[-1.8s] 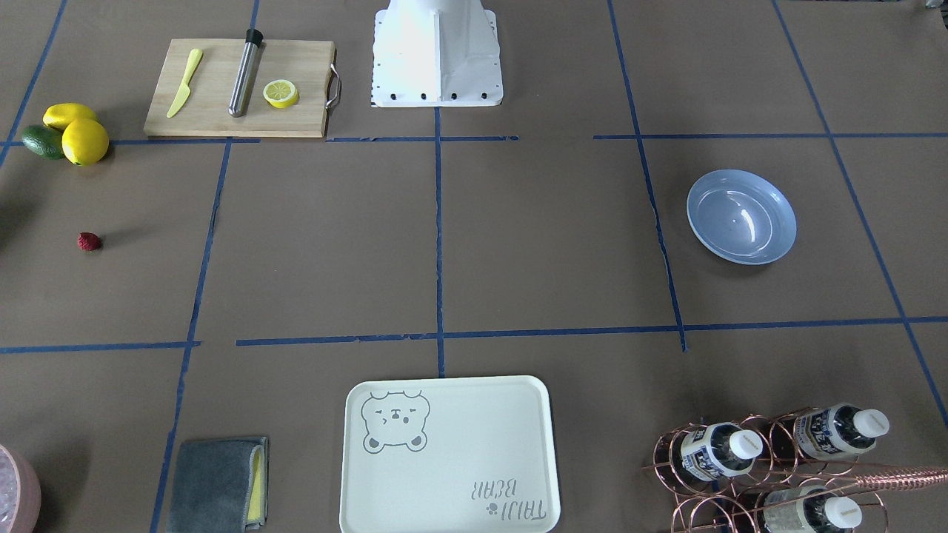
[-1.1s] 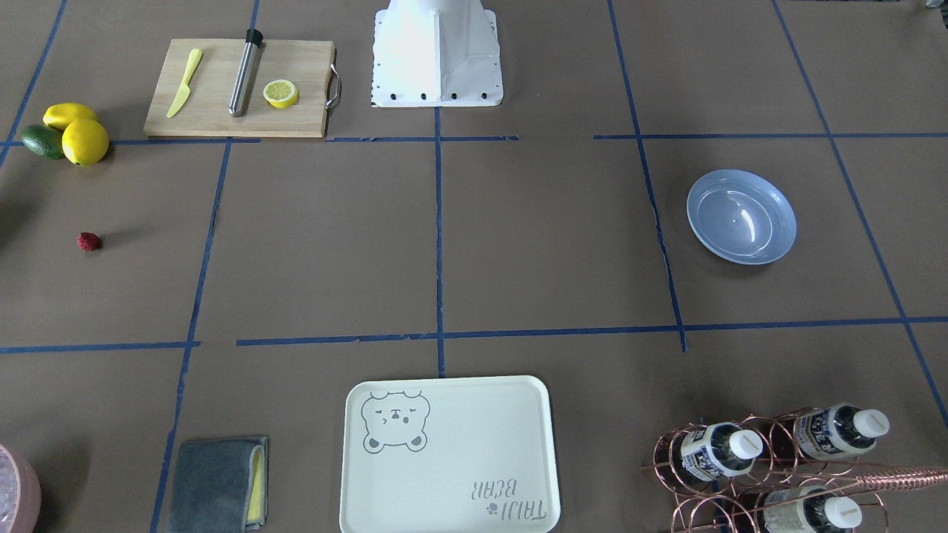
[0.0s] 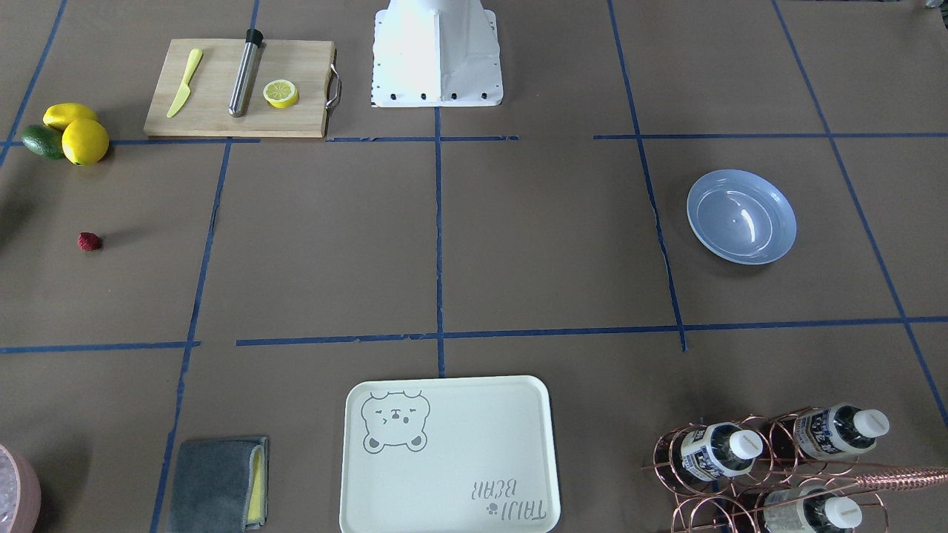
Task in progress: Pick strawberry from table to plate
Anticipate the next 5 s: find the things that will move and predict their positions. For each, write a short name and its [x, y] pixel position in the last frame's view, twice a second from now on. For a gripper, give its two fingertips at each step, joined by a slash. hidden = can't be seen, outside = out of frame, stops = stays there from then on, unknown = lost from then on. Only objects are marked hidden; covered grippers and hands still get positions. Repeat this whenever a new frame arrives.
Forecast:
light blue plate: [741, 216] [741, 216] [739, 215] [738, 213] [736, 211] [711, 215] [660, 227] [554, 244] [489, 245] [458, 234] [438, 227]
robot's left gripper: outside outside/[903, 228] [871, 260]/[833, 248] [822, 237]/[797, 228] [792, 226]/[777, 220] [774, 221]/[773, 221] [728, 232]/[727, 231] [590, 259]/[588, 258] [506, 238]/[505, 238] [498, 234]/[497, 234] [500, 234]/[488, 231]

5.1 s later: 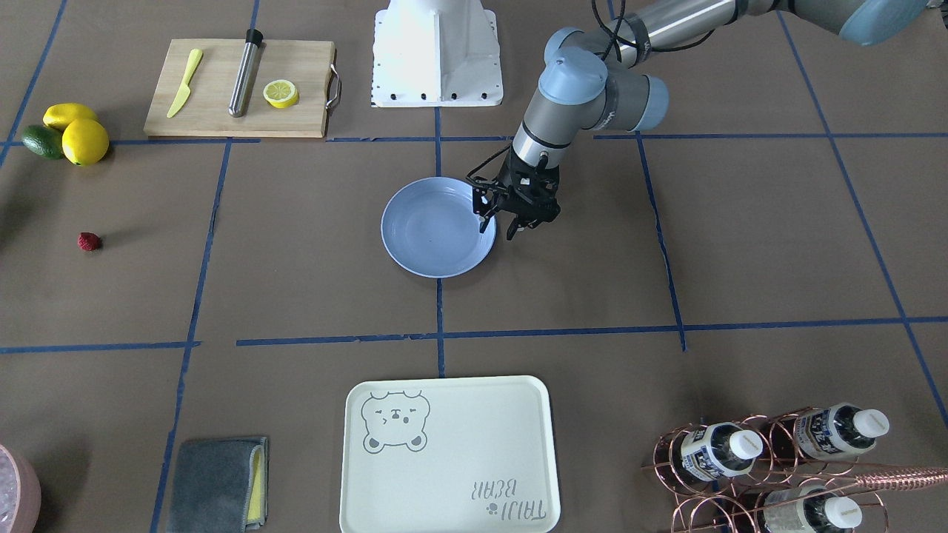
red strawberry: [89, 241] [89, 241] [89, 241] [89, 241] [89, 241] [89, 241] [109, 246] [143, 255] [252, 253] [405, 246] [425, 240]
robot's left gripper: [508, 236]/[485, 230] [650, 273]/[595, 251] outside/[880, 269] outside outside stops
robot's right gripper: outside outside [53, 220]/outside [116, 209]/[55, 227] [118, 210]/[59, 222] [112, 237]/[58, 248] [102, 244]/[70, 251] [126, 252]/[107, 257] [277, 261]/[257, 266] [419, 254]/[400, 257] [450, 246]/[432, 247]

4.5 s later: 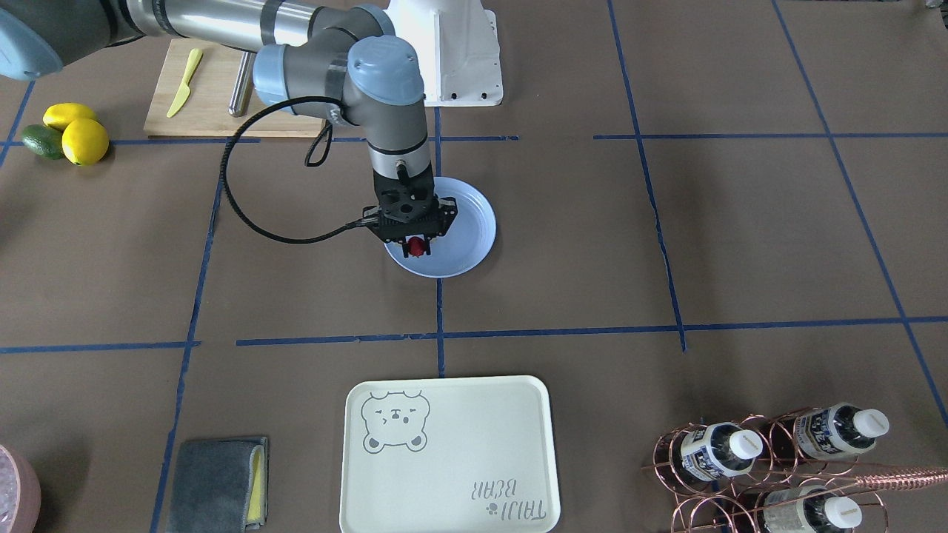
red strawberry: [416, 246] [426, 240] [436, 234] stops
robot's right gripper: [424, 254]/[405, 256] [450, 246]/[433, 247] [449, 241]/[432, 242] [452, 238]/[429, 240] [431, 266]/[376, 272] [240, 318]/[174, 341] outside outside outside outside outside

